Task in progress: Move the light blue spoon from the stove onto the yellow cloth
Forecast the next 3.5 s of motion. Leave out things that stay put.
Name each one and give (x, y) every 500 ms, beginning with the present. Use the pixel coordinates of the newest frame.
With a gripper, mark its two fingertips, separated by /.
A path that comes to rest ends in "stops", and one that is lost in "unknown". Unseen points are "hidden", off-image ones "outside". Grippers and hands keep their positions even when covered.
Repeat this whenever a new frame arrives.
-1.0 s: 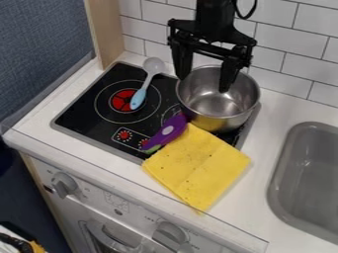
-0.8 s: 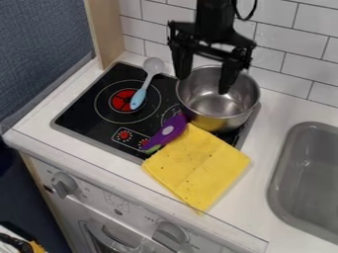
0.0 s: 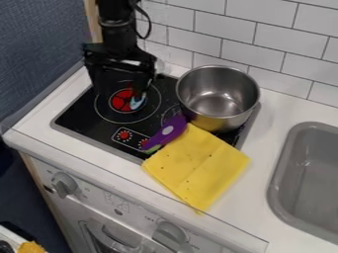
light blue spoon: (146, 83) (146, 83) (146, 83) (144, 85) (142, 71) (162, 83) (191, 128) (214, 164)
black robot gripper: (101, 94)/(138, 101) (109, 94)/(145, 103) (116, 94)/(149, 103) (128, 99)/(146, 103) (129, 86)/(146, 89) (148, 99)/(165, 102) (173, 141)/(191, 149) (193, 175)/(212, 187)

